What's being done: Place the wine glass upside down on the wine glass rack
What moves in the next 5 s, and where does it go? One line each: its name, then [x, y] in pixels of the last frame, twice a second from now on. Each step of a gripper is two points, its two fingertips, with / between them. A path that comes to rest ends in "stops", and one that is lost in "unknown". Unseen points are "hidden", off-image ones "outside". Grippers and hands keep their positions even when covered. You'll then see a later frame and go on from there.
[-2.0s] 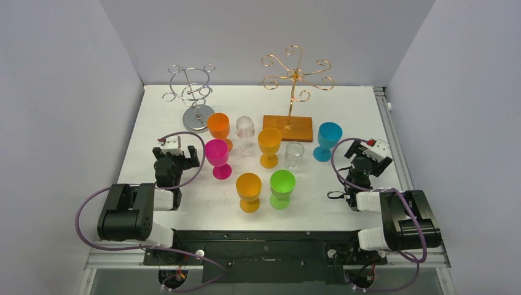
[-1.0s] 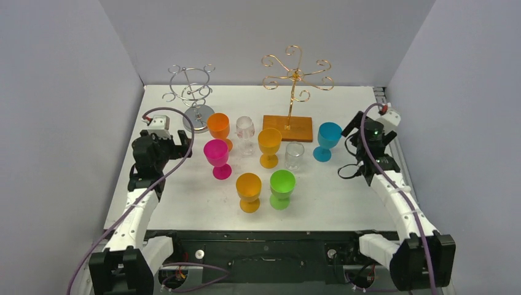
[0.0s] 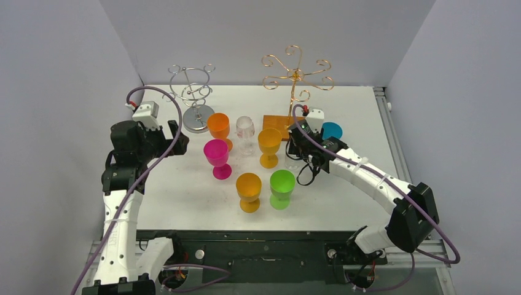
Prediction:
clear short-stemmed glass: [294, 156] [294, 156] [294, 156] [299, 151] [307, 143] [266, 132] [241, 134] [229, 142] [220, 151] [211, 159] [207, 159]
robot's left gripper: [162, 140]/[187, 138] [163, 141]/[188, 141] [166, 139]/[191, 141] [173, 138]/[197, 141] [199, 129]/[219, 139] [216, 135]/[232, 148] [220, 143]/[234, 154] [225, 149]/[227, 150] [211, 153]/[213, 154] [197, 145]/[198, 147] [194, 138]/[195, 140]
robot's right gripper: [295, 146]/[308, 148] [300, 143]/[312, 146] [298, 149]/[308, 151] [302, 154]/[306, 155] [314, 141]/[318, 142] [271, 120]/[276, 120] [244, 128]/[248, 127] [237, 132]/[241, 131] [231, 153]/[243, 148] [234, 151]/[249, 144] [208, 160]/[223, 148]

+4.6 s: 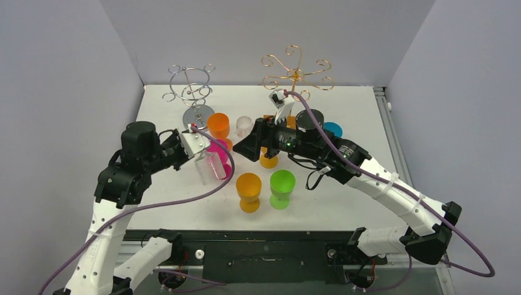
clear short-stemmed glass: [208, 162] [207, 157] [206, 152] [209, 148] [236, 135] [285, 122] [314, 118] [314, 110] [311, 103] [307, 100] [301, 101]
robot's left gripper: [196, 144]/[197, 146] [194, 137]/[195, 139] [194, 134]/[195, 136] [194, 132]/[194, 134] [188, 113]/[206, 144] [196, 114]/[216, 140] [198, 116]/[218, 139] [198, 117]/[218, 140] [198, 129]/[217, 151] [198, 136]/[217, 159] [197, 136]/[216, 157]
robot's right gripper: [233, 148]/[248, 140] [204, 166]/[220, 153] [192, 171]/[206, 156] [194, 176]/[204, 164] [225, 150]/[238, 140] [280, 143]/[295, 133] [302, 131]/[319, 124] [301, 122]/[318, 116] [300, 113]/[316, 108] [296, 112]/[313, 107] [289, 112]/[305, 105]

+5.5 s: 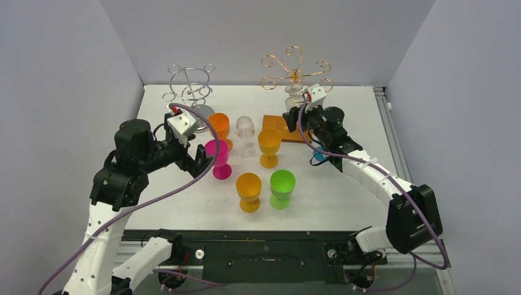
clear short-stemmed glass: [295, 102] [296, 108] [298, 109] stops
robot's left gripper: [196, 136]/[216, 157] [196, 135]/[216, 154] [196, 133]/[217, 150] [197, 131]/[218, 147] [197, 129]/[219, 145] [217, 113]/[237, 130] [243, 97]/[262, 115] [246, 90]/[265, 109] [255, 93]/[273, 113] [253, 84]/[273, 103] [249, 79]/[268, 95]
robot's right gripper: [284, 114]/[300, 106] [286, 119]/[302, 110] [287, 119]/[303, 111] [290, 117]/[306, 110] [289, 115]/[306, 109] [294, 121]/[312, 113] [330, 92]/[349, 90] [321, 61]/[336, 64] [314, 60]/[326, 63] [318, 60]/[323, 62] [325, 55]/[337, 59]

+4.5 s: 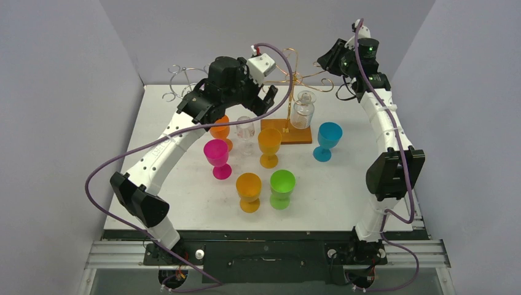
clear short-stemmed glass: [302, 110] [302, 110] [302, 109] [296, 109] [283, 110] [280, 112] [278, 113] [278, 112] [278, 111] stops
robot's left gripper: [253, 84]/[273, 102] [249, 79]/[268, 95] [253, 84]/[270, 100] [257, 81]/[272, 94] [251, 73]/[265, 85] [249, 74]/[264, 86] [250, 77]/[263, 88] [248, 75]/[262, 87] [243, 74]/[256, 86] [247, 73]/[257, 82] [251, 74]/[258, 81]
robot's right gripper: [318, 60]/[323, 62] [325, 55]/[338, 59] [315, 60]/[324, 63] [318, 61]/[321, 62] [330, 70]/[331, 70] [341, 73]/[348, 76] [310, 67]/[319, 70] [314, 69]/[323, 72] [318, 74]/[330, 77] [324, 76]/[331, 79] [326, 79]/[328, 80]

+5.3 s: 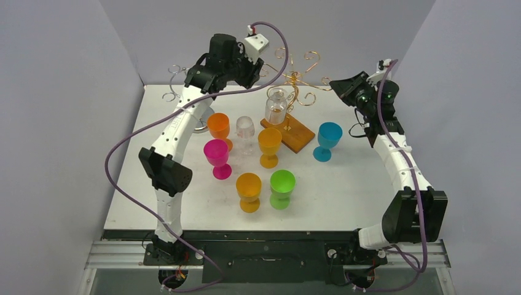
clear short-stemmed glass: [276, 106] [284, 108] [276, 105] [272, 103] [269, 100] [268, 100] stops
blue wine glass: [327, 141] [327, 141] [327, 141] [327, 141] [327, 141] [327, 141] [327, 141] [327, 141] [327, 141] [334, 128] [334, 125]
robot's left gripper: [251, 72]/[258, 78] [246, 68]/[256, 76] [256, 72]/[266, 81] [257, 67]/[266, 75] [257, 67]/[265, 73] [246, 64]/[262, 76] [222, 52]/[246, 68] [159, 76]/[190, 85] [175, 101]/[202, 112] [208, 108]/[229, 126] [251, 114]/[266, 137]
robot's right gripper: [332, 83]/[333, 84] [341, 89]/[343, 90] [333, 84]/[334, 85] [333, 84]/[335, 85] [329, 88]/[331, 89] [328, 86]/[339, 93] [344, 104]/[361, 113] [343, 129]/[356, 136] [336, 134]/[345, 138] [349, 127]/[351, 128] [357, 126]/[359, 126]

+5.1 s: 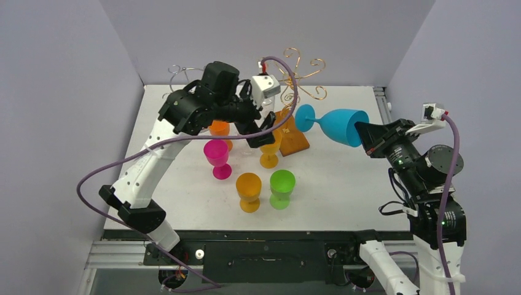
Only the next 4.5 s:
blue wine glass: [334, 125] [310, 119] [286, 129] [261, 140] [256, 148] [254, 145] [257, 146] [261, 145] [291, 129] [311, 125]
robot's left gripper: [260, 118]/[274, 140] [271, 120]/[284, 138] [263, 110]/[264, 110] [241, 115]/[242, 117] [240, 112]/[240, 113] [241, 109]/[241, 111] [244, 111]/[245, 112] [246, 111]/[247, 113] [237, 83]/[252, 118] [220, 86]/[242, 111]
robot's right gripper: [356, 122]/[358, 122] [329, 115]/[331, 115] [312, 121]/[327, 119] [317, 131]/[334, 121] [255, 152]/[269, 139] [252, 164]/[267, 147] [247, 168]/[259, 150] [247, 167]/[256, 150] [278, 144]/[292, 132] [298, 137]/[316, 130]

